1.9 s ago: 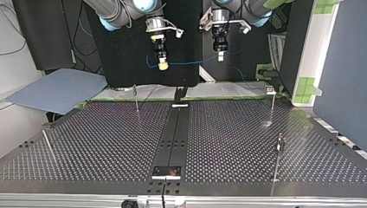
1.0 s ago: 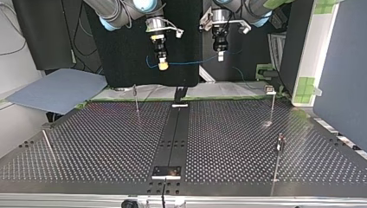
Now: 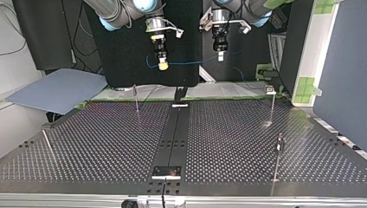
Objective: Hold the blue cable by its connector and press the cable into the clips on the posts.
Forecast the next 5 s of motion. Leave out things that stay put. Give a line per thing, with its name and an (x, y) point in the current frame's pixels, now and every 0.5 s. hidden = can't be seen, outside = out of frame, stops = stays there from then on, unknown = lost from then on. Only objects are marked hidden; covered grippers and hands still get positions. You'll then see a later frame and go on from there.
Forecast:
blue cable: (209, 59) (209, 59) (209, 59) (209, 59) (209, 59) (209, 59) (209, 58) (210, 56) (210, 53) (211, 47) (214, 49)
robot's left gripper: (221, 60) (221, 60) (221, 60) (221, 60) (221, 60) (221, 60) (221, 60) (221, 60) (222, 53) (225, 45) (225, 46)
robot's right gripper: (164, 66) (164, 66) (164, 66) (164, 66) (164, 66) (164, 66) (164, 66) (169, 55) (169, 55) (169, 55) (175, 56)

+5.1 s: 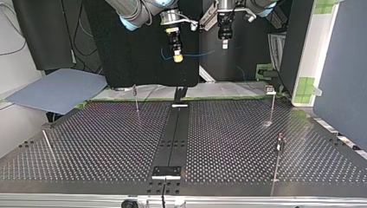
blue cable: (216, 51) (217, 55) (211, 66) (206, 79) (214, 88) (221, 96) (232, 106) (243, 114) (253, 122) (264, 129) (270, 133)
robot's left gripper: (225, 48) (228, 54) (230, 68) (243, 79) (253, 83) (254, 83) (261, 92) (278, 111) (295, 125) (313, 142) (329, 149)
robot's right gripper: (179, 58) (177, 60) (161, 71) (146, 90) (157, 99) (168, 104) (177, 108) (183, 117) (187, 123) (191, 125) (189, 127)

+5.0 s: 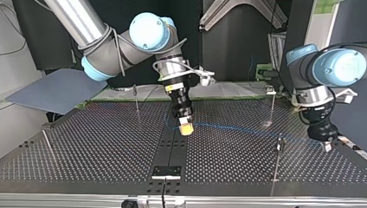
blue cable: (270, 133) (267, 136) (267, 136) (267, 135) (266, 134) (264, 132) (263, 132) (260, 140) (257, 144) stops
robot's left gripper: (329, 149) (317, 153) (316, 152) (318, 151) (312, 150) (306, 151) (309, 162) (307, 163) (306, 164) (306, 166) (303, 164)
robot's right gripper: (189, 127) (183, 130) (188, 130) (200, 123) (193, 123) (185, 125) (175, 131) (167, 136) (157, 141) (160, 144) (160, 144)

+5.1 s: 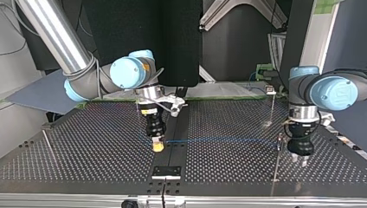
robot's left gripper: (301, 163) (298, 148) (281, 126) (283, 119) (286, 126) (284, 124) (286, 127) (283, 126) (283, 125) (286, 123) (282, 122)

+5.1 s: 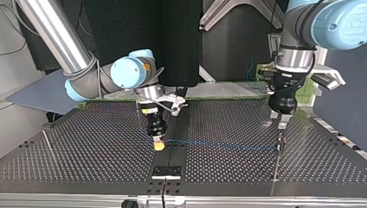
blue cable: (258, 148) (258, 148) (258, 148) (258, 148) (258, 148) (258, 149) (258, 149) (258, 149) (252, 138) (245, 126) (239, 115)
robot's left gripper: (278, 122) (262, 132) (257, 143) (254, 145) (251, 153) (253, 158) (257, 157) (255, 154) (235, 134) (213, 118) (195, 92)
robot's right gripper: (161, 143) (160, 143) (159, 144) (158, 144) (158, 144) (159, 143) (160, 143) (159, 142) (150, 131) (144, 122) (137, 111)

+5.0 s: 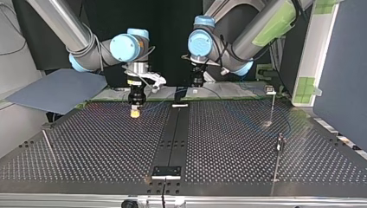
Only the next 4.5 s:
blue cable: (239, 115) (236, 113) (233, 112) (228, 111) (222, 108) (218, 106) (216, 105) (213, 105) (213, 107) (214, 112)
robot's left gripper: (195, 92) (194, 91) (190, 90) (178, 89) (172, 82) (168, 79) (166, 79) (162, 83) (161, 83) (160, 86)
robot's right gripper: (137, 111) (131, 98) (132, 80) (125, 62) (118, 60) (106, 71) (97, 75) (93, 83) (93, 86) (101, 85)

